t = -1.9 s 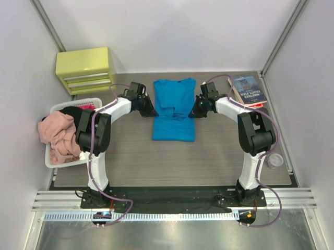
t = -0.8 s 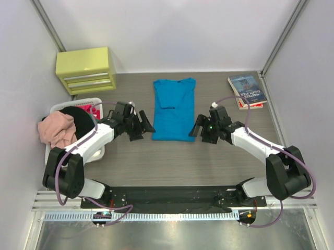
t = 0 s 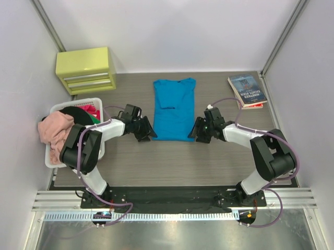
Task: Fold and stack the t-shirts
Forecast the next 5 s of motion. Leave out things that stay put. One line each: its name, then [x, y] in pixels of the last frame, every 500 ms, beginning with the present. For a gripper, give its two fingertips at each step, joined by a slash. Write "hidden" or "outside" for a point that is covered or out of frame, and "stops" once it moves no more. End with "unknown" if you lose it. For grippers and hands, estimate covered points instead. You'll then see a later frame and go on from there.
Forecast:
blue t-shirt: [174, 110] [174, 110] [172, 124] [172, 124] [172, 120] [172, 117] [173, 113] [173, 109] [173, 107] [175, 99] [175, 99]
robot's left gripper: [151, 140]/[157, 136] [154, 138]/[154, 138] [153, 157]/[153, 157] [149, 144]/[149, 144] [151, 118]/[151, 118] [150, 104]/[150, 104] [151, 103]/[151, 103] [151, 98]/[151, 98] [152, 91]/[152, 91] [150, 95]/[154, 91] [148, 85]/[159, 76]
robot's right gripper: [189, 137]/[196, 140] [192, 140]/[192, 140] [197, 156]/[197, 156] [197, 145]/[197, 145] [194, 119]/[194, 119] [190, 105]/[190, 105] [187, 99]/[187, 99] [186, 93]/[186, 93] [187, 90]/[187, 90] [183, 80]/[189, 84] [186, 74]/[197, 80]

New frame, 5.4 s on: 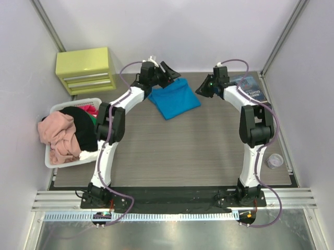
robot's left gripper: [175, 80]/[180, 74] [180, 83]/[182, 79] [177, 84]/[180, 80] [163, 77]/[168, 72] [168, 82]/[173, 78] [161, 94]/[166, 90] [159, 82]/[163, 78] [161, 82]/[164, 77] [159, 86]/[162, 81] [144, 77]/[156, 69] [127, 123]/[142, 116]
robot's right gripper: [196, 91]/[197, 92] [193, 98]/[194, 98] [194, 102]/[194, 103] [191, 105]/[194, 107] [179, 78]/[184, 79] [181, 86]/[186, 88] [183, 78]/[188, 82] [182, 71]/[186, 74] [183, 80]/[189, 83] [191, 65]/[204, 70] [209, 108]/[226, 114]

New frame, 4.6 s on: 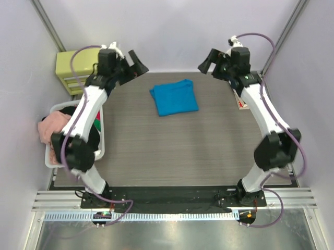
blue t-shirt: [175, 98] [175, 98] [176, 99] [180, 103] [183, 108] [185, 109] stops
robot's left gripper: [134, 78]/[147, 70] [128, 127]/[143, 119] [136, 124]/[149, 117] [139, 124]/[151, 117] [139, 124]/[151, 117] [137, 123]/[151, 116] [132, 116]/[147, 109] [129, 122]/[144, 114] [126, 125]/[141, 118] [120, 135]/[135, 127] [120, 133]/[135, 125]
robot's right gripper: [199, 68]/[214, 73] [208, 110]/[223, 116] [191, 100]/[201, 103] [189, 106]/[195, 108] [197, 120]/[197, 120] [200, 108]/[213, 112] [209, 90]/[226, 95] [196, 103]/[212, 107] [187, 100]/[203, 104] [181, 105]/[197, 109] [178, 110]/[194, 112]

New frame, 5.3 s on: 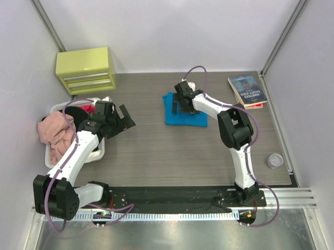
blue t-shirt: [186, 109] [181, 100] [177, 94] [184, 94] [196, 93] [206, 92] [208, 91] [207, 89] [208, 88] [209, 85] [211, 83]
robot's left gripper: [120, 132]/[134, 124] [116, 129]/[131, 120] [118, 123]/[133, 114] [120, 121]/[135, 114] [121, 121]/[135, 113] [121, 121]/[135, 113] [123, 121]/[137, 113] [123, 121]/[136, 113] [122, 121]/[136, 113] [122, 121]/[136, 113] [120, 121]/[134, 113]
robot's right gripper: [177, 112]/[192, 113] [171, 102]/[186, 103] [169, 94]/[184, 95] [179, 91]/[194, 94] [192, 88]/[206, 93] [206, 83]/[217, 92] [197, 85]/[210, 90] [196, 96]/[211, 94] [198, 94]/[213, 94] [198, 89]/[213, 90] [199, 88]/[214, 89]

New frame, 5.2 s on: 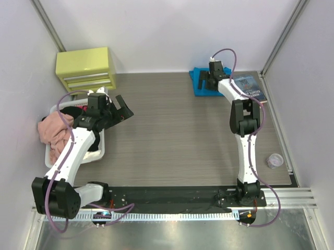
robot's right gripper: [200, 87]/[214, 88] [203, 84]/[218, 86] [206, 83]/[222, 86] [198, 80]/[212, 83] [201, 74]/[215, 78] [170, 69]/[185, 71] [146, 85]/[160, 86] [183, 89]/[200, 89] [210, 121]/[227, 127] [202, 119]/[218, 124] [219, 117]/[235, 122]

